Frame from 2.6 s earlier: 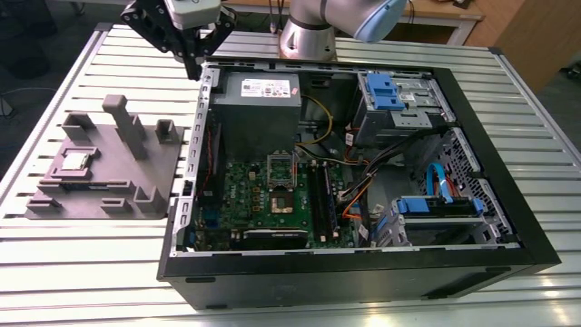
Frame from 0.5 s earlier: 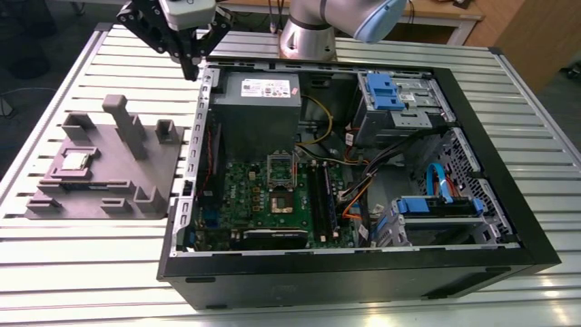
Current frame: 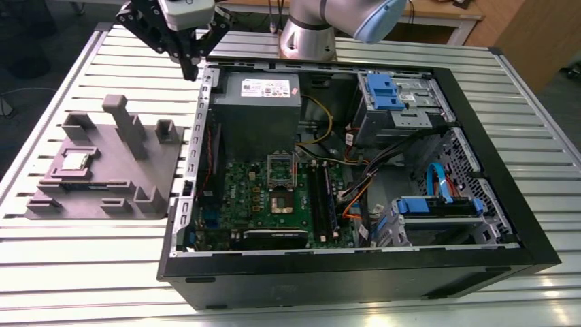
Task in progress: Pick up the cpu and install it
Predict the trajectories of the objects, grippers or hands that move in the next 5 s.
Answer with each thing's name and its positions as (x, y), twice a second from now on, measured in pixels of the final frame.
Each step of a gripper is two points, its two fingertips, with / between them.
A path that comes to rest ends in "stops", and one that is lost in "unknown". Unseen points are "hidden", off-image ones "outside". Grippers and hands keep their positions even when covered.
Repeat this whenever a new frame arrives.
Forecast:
gripper: (194, 80)/(193, 80) (193, 80)/(193, 80) (192, 80)/(192, 80) (192, 80)/(191, 80) (191, 80)/(191, 80) (190, 80)/(190, 80) (189, 80)/(189, 80) (188, 80)/(188, 80) (187, 80)/(187, 80) (183, 80)/(183, 80) (170, 81)/(170, 81)

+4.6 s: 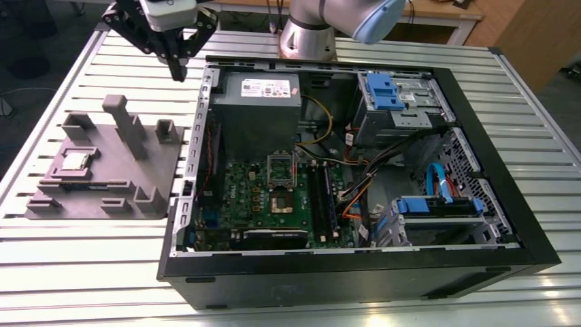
gripper: (181, 80)/(181, 80) (167, 81)/(167, 81) (150, 81)/(150, 81) (133, 81)/(133, 81) (122, 81)/(121, 81) (112, 82)/(112, 82) (104, 82)/(103, 82) (95, 82)/(95, 82) (89, 83)/(89, 83) stops

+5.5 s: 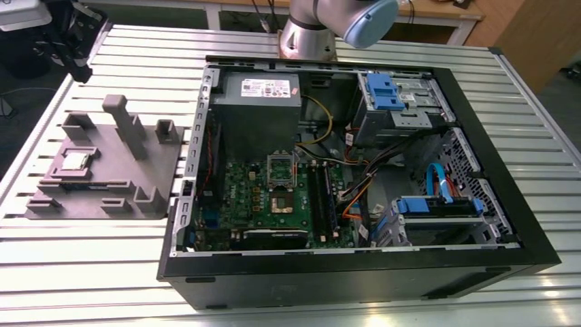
gripper: (87, 83)/(87, 83) (80, 83)/(80, 83) (64, 84)/(64, 84) (48, 85)/(48, 85) (32, 86)/(32, 86) (26, 87)/(26, 87) (26, 87)/(26, 87) (26, 87)/(26, 87) (28, 87)/(23, 87) (36, 87)/(15, 86) (41, 87)/(9, 85)

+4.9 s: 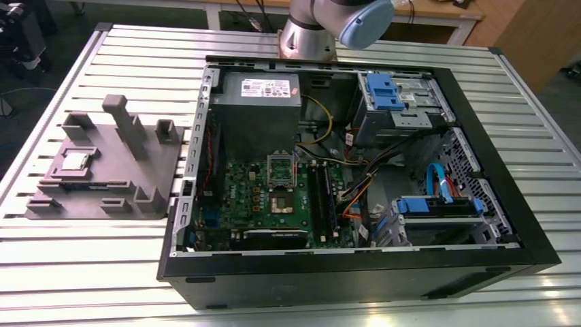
gripper: (40, 87)/(10, 85) (43, 88)/(5, 87) (42, 91)/(4, 90) (43, 92)/(5, 91) (43, 93)/(6, 92) (45, 95)/(7, 94) (47, 97)/(9, 97) (49, 99)/(12, 99) (50, 101)/(13, 101) (52, 103)/(15, 103) (53, 106)/(17, 105)

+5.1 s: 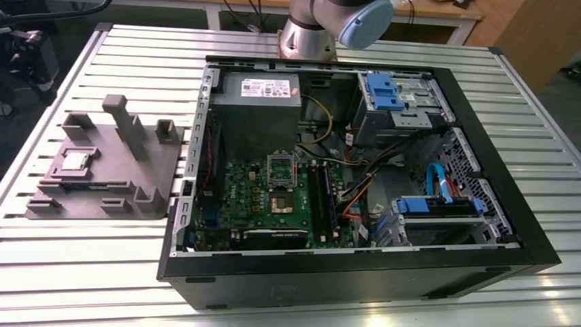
gripper: (54, 106)/(18, 106) (56, 109)/(20, 108) (57, 111)/(22, 110) (59, 112)/(23, 112) (60, 114)/(25, 113) (61, 115)/(26, 115) (62, 117)/(27, 116) (63, 118)/(28, 117) (64, 119)/(29, 119) (65, 121)/(31, 121) (67, 125)/(33, 125)

